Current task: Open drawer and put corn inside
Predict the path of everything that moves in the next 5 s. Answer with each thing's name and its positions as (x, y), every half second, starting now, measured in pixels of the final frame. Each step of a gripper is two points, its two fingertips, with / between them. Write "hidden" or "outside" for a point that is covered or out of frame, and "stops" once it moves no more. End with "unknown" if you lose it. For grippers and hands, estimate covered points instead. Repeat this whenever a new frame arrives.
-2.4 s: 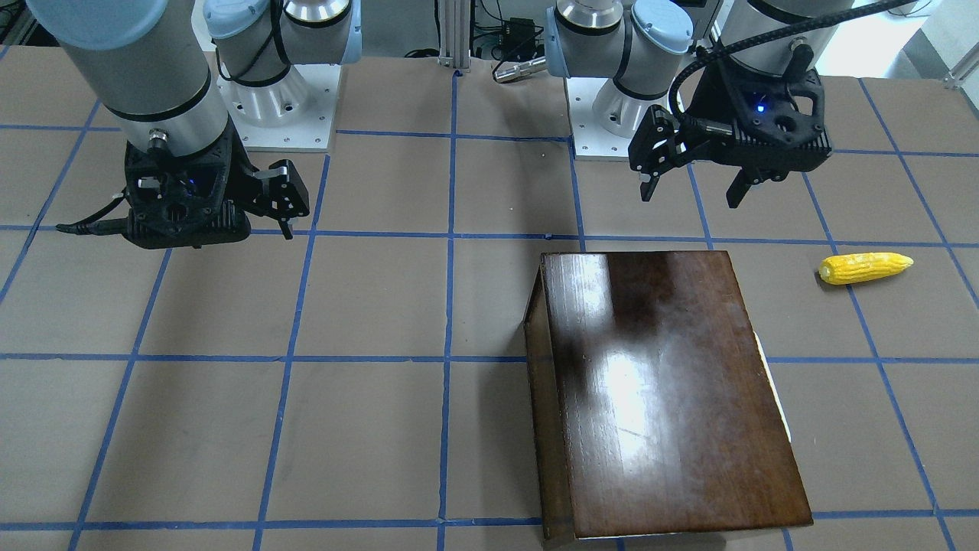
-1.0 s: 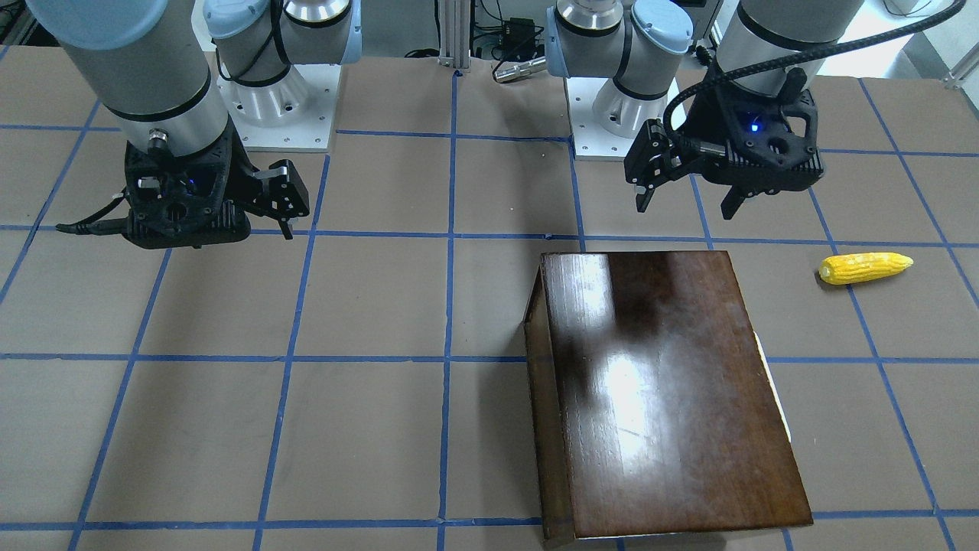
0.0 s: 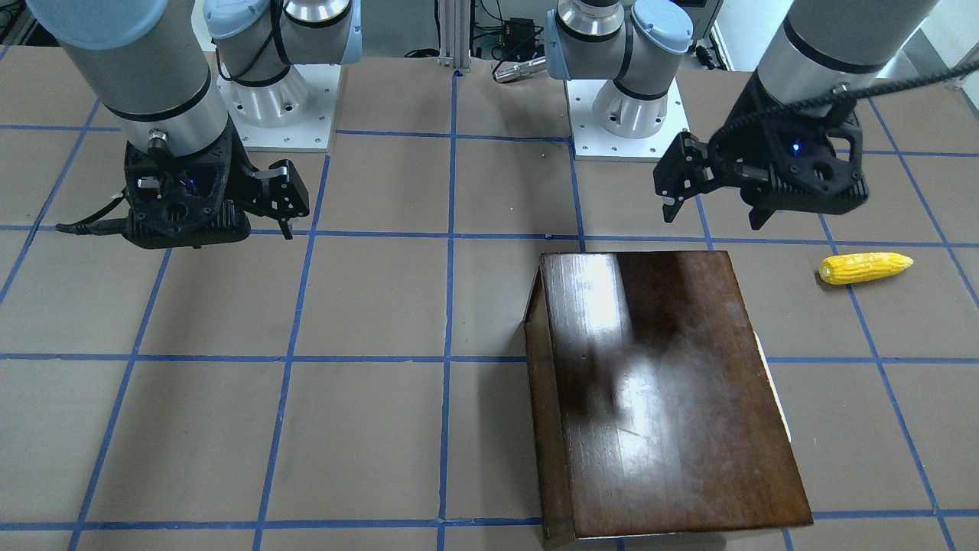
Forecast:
robot's left gripper: (749, 226)/(670, 219) (818, 271)/(750, 266) (869, 297)/(810, 289) (844, 349)/(793, 343) (829, 366)/(780, 362) (816, 370)/(769, 366) (806, 375)/(760, 371) (798, 382)/(754, 378) (794, 383)/(751, 380) (800, 386)/(755, 382) (813, 391)/(768, 387)

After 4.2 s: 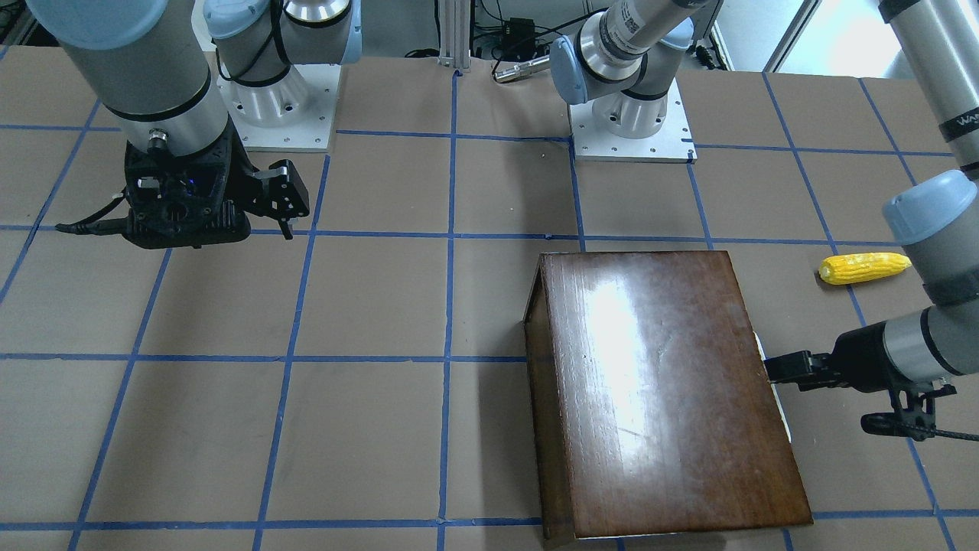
wooden drawer: (673, 390) (676, 390) (687, 390) (701, 390) (717, 390) (732, 390) (744, 390) (753, 390) stops
robot's left gripper: (794, 384)/(750, 380) (805, 389)/(760, 385) (823, 390)/(777, 387) (841, 391)/(793, 388) (858, 387)/(809, 385) (872, 382)/(824, 382) (880, 381)/(832, 381) (889, 378)/(842, 379) (892, 376)/(845, 377) (900, 360)/(850, 357) (938, 312)/(879, 292)

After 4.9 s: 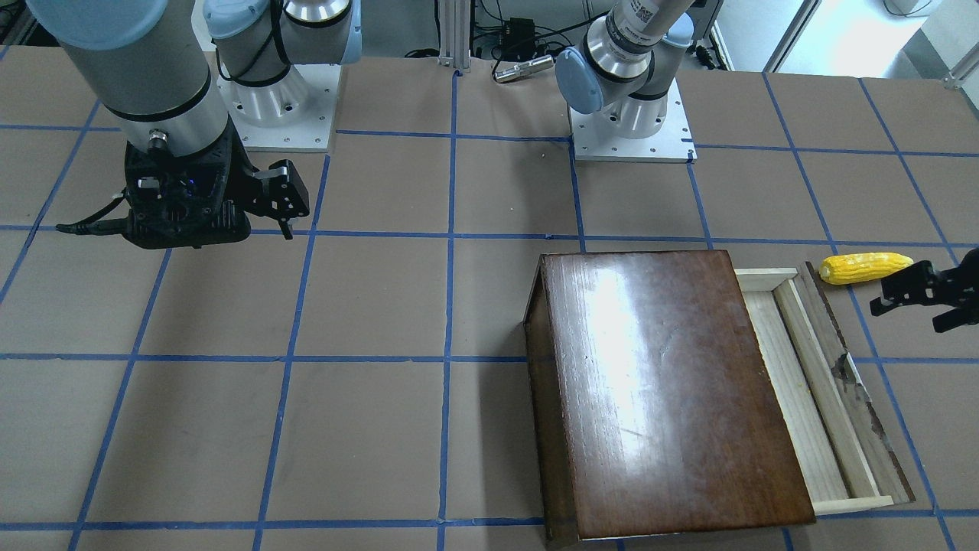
yellow corn cob: (864, 268) (864, 268) (864, 268) (864, 268) (864, 268) (870, 269) (880, 272) (890, 274) (920, 287) (951, 302) (909, 324)
robot's left gripper: (930, 324)/(872, 308) (951, 259)/(897, 225) (921, 239)/(880, 201) (892, 267)/(856, 229) (877, 280)/(850, 239) (870, 288)/(847, 248) (865, 289)/(852, 263) (886, 288)/(874, 270) (960, 282)/(937, 265) (951, 311)/(931, 301) (877, 345)/(856, 340)

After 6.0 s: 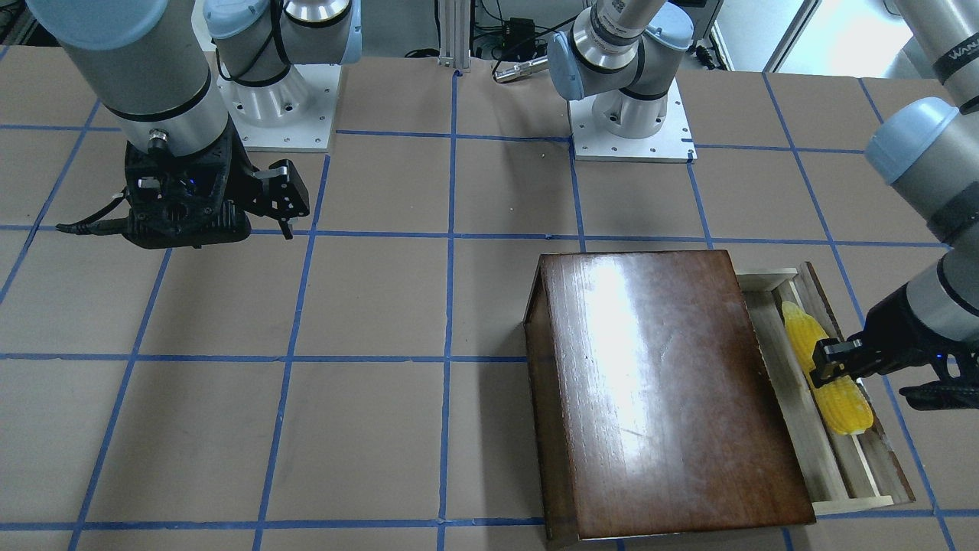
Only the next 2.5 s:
yellow corn cob: (826, 369) (820, 377) (815, 385) stops
robot's left gripper: (832, 380)/(814, 381) (833, 382)/(800, 383) (852, 366)/(790, 367) (843, 296)/(767, 289) (760, 209)/(680, 199) (706, 195)/(629, 182)

